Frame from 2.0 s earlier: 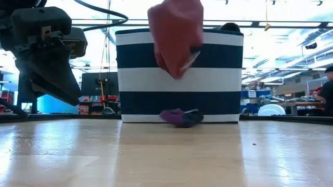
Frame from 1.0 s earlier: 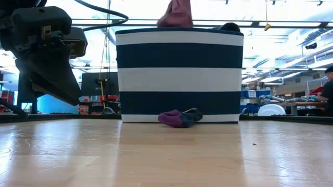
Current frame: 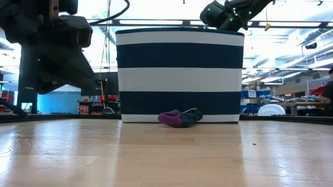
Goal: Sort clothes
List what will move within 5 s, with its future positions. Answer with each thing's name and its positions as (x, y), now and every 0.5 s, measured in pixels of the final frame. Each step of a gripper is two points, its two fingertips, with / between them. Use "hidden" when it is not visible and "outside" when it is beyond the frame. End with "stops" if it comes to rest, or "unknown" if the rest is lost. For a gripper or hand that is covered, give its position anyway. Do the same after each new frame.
dark purple and teal sock: (180, 118) (180, 118) (180, 118) (180, 118) (178, 118) (174, 118) (170, 118) (167, 117) (167, 117) (168, 117) (170, 117)
robot's left gripper: (93, 93)/(95, 82) (103, 76)/(105, 63) (105, 73)/(107, 59) (105, 73)/(107, 59) (106, 69)/(109, 55) (108, 66)/(110, 51) (110, 63)/(112, 47) (111, 58)/(113, 43) stops
robot's right gripper: (192, 73)/(192, 73) (182, 55)/(185, 59) (194, 26)/(199, 33) (200, 6)/(204, 16) (223, 42)/(226, 48) (197, 109)/(203, 111) (161, 125)/(166, 126) (155, 94)/(155, 94) (152, 99)/(156, 99) (153, 106)/(161, 105) (169, 125)/(173, 124)

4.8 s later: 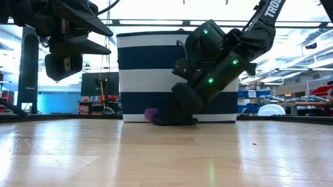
dark purple and teal sock: (170, 117) (171, 117) (194, 86) (186, 11) (182, 5) hidden hidden hidden hidden hidden hidden
robot's left gripper: (112, 58)/(113, 42) (112, 58)/(113, 42) (112, 58)/(113, 42) (112, 58)/(113, 42) (115, 55)/(116, 39) (128, 37)/(125, 21) (134, 48)/(131, 38) (110, 58)/(107, 52) (104, 62)/(100, 56) stops
robot's right gripper: (164, 121)/(171, 119) (170, 126)/(170, 126) (195, 83)/(195, 83) outside (175, 2)/(175, 2) (178, 20)/(184, 23) (194, 31)/(200, 34) (211, 13)/(215, 18) (238, 3)/(239, 11) (246, 62)/(245, 66) (256, 82)/(255, 85)

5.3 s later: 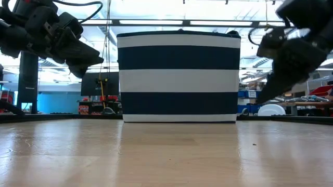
robot's left gripper: (103, 63)/(99, 57) (103, 63)/(100, 58) (94, 57)/(89, 51) (84, 41)/(78, 35) (85, 48)/(79, 43) stops
robot's right gripper: (257, 99)/(256, 103) (252, 105)/(251, 110) (261, 96)/(259, 102) (260, 74)/(256, 83) (260, 74)/(255, 82) (260, 75)/(255, 81) (270, 71)/(260, 79) (267, 62)/(257, 71) stops

